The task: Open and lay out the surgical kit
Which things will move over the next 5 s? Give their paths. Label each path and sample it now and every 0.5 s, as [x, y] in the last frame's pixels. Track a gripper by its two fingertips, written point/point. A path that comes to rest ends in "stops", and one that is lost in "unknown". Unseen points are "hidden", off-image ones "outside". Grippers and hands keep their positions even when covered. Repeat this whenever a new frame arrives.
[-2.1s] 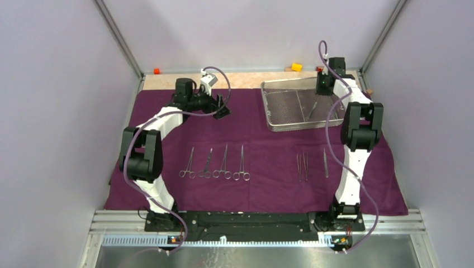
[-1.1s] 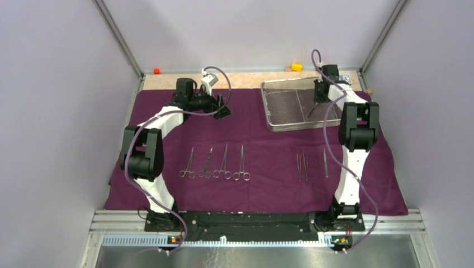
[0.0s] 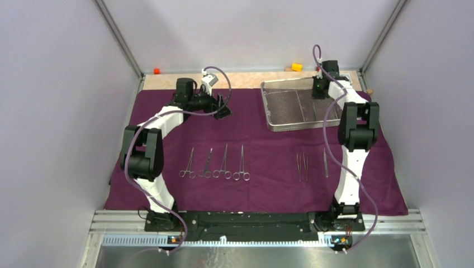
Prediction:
flat steel scalpel handle: [314, 110] [314, 110] [314, 110] [314, 110] [314, 110] [314, 108] [314, 102] [315, 95] [315, 89] [310, 90] [304, 91]
robot's left gripper: [222, 106]/[232, 112] [222, 106]/[232, 112] [222, 106]/[232, 112] [222, 106]/[232, 113] [222, 106]/[232, 113] [222, 106]/[232, 113] [222, 106]/[232, 112] [222, 105]/[232, 112] [225, 105]/[235, 112] [249, 89]/[258, 99] [286, 90]/[293, 104]
robot's right gripper: [313, 98]/[313, 98] [311, 100]/[313, 100] [311, 101]/[313, 101] [311, 100]/[312, 100] [311, 100]/[311, 100] [312, 95]/[312, 95] [316, 85]/[316, 85] [317, 82]/[317, 82] [320, 79]/[320, 79] [315, 79]/[315, 79] [304, 83]/[304, 83]

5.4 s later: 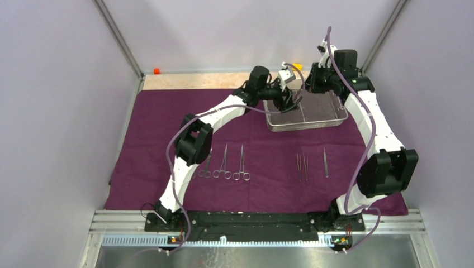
flat steel scalpel handle: [300, 92] [300, 92] [295, 98] [293, 100] [293, 100] [294, 101] [295, 101] [296, 101] [314, 120] [330, 149] [332, 160]
robot's left gripper: [293, 95]/[299, 107] [298, 104]/[298, 104] [294, 111]/[294, 111] [293, 115]/[293, 115] [293, 115]/[293, 115] [294, 115]/[294, 115] [294, 116]/[294, 116] [293, 113]/[296, 117] [283, 105]/[290, 116] [263, 102]/[272, 115] [261, 105]/[270, 117]
robot's right gripper: [302, 86]/[302, 86] [302, 86]/[302, 86] [297, 93]/[303, 93] [296, 87]/[304, 86] [291, 92]/[298, 92] [292, 93]/[295, 93] [293, 92]/[294, 92] [295, 93]/[295, 93] [311, 102]/[311, 102] [330, 140]/[330, 140] [327, 150]/[327, 150]

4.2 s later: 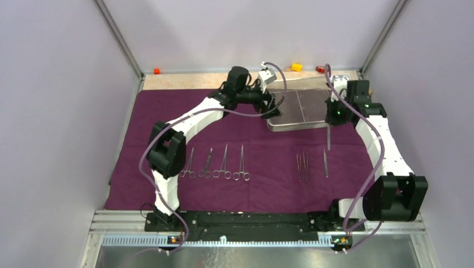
flat steel scalpel handle: [329, 135] [331, 160] stops
robot's left gripper: [273, 100]/[281, 113] [261, 104]/[271, 116] [261, 103]/[270, 116] [261, 103]/[270, 116] [261, 103]/[270, 116] [261, 104]/[270, 117] [261, 104]/[270, 117] [260, 103]/[269, 116] [243, 96]/[254, 108] [222, 98]/[233, 108] [211, 103]/[222, 114]
robot's right gripper: [327, 120]/[327, 120] [328, 147]/[328, 147] [329, 148]/[329, 148] [328, 148]/[328, 148] [328, 148]/[328, 148] [328, 148]/[328, 148] [328, 148]/[329, 148] [329, 139]/[336, 139] [310, 109]/[320, 107] [285, 106]/[293, 102] [272, 102]/[280, 99]

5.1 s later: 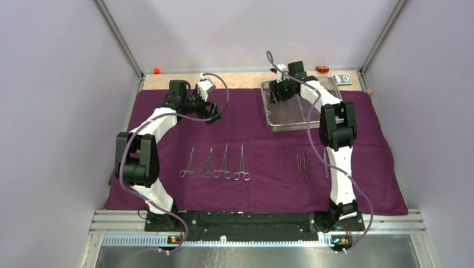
thin steel tweezers: [267, 99] [267, 99] [267, 99] [275, 99] [273, 98] [273, 98] [273, 98] [274, 99] stops
robot's left gripper: [211, 105]/[222, 116] [214, 106]/[224, 118] [215, 106]/[225, 117] [216, 106]/[225, 118] [216, 107]/[225, 118] [217, 108]/[226, 119] [217, 109]/[226, 119] [218, 109]/[226, 120] [214, 102]/[225, 112] [216, 97]/[227, 104] [245, 98]/[252, 105]
robot's right gripper: [269, 103]/[276, 99] [265, 103]/[272, 99] [267, 101]/[272, 98] [274, 99]/[278, 97] [272, 100]/[277, 98] [270, 100]/[274, 98] [269, 100]/[274, 98] [271, 102]/[274, 101] [275, 102]/[275, 102] [285, 94]/[285, 94] [279, 102]/[279, 102]

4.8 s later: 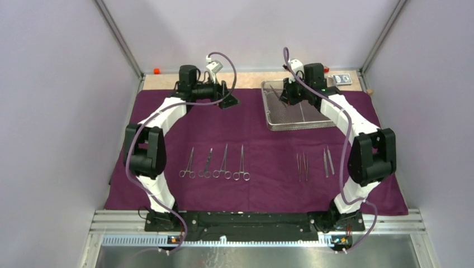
thin steel tweezers: [278, 96] [277, 105] [279, 115] [287, 137] [287, 151] [288, 152] [290, 153] [288, 157] [289, 160] stops
robot's left gripper: [232, 95]/[240, 102] [260, 102]/[266, 108] [261, 101]/[267, 106] [249, 108]/[259, 116] [244, 116]/[254, 125] [247, 118]/[258, 127] stops
robot's right gripper: [280, 98]/[280, 98] [275, 106]/[275, 106] [278, 113]/[278, 113] [287, 135]/[287, 135] [287, 151]/[287, 151] [285, 154]/[285, 154] [290, 153]/[290, 153] [288, 157]/[288, 157] [290, 160]/[290, 160] stops

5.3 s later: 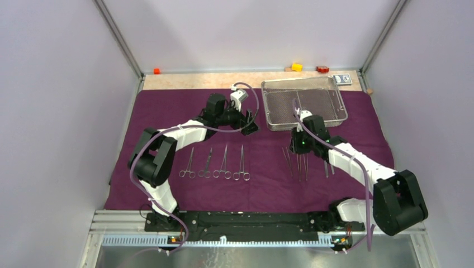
robot's right gripper: [290, 147]/[292, 147] [289, 146]/[290, 145] [287, 148]/[288, 148] [287, 148]/[288, 148] [288, 149]/[288, 149] [289, 148]/[289, 148] [291, 152]/[291, 152] [290, 152]/[290, 152] [290, 154]/[290, 154] [288, 154]/[290, 154] [286, 136]/[295, 135]

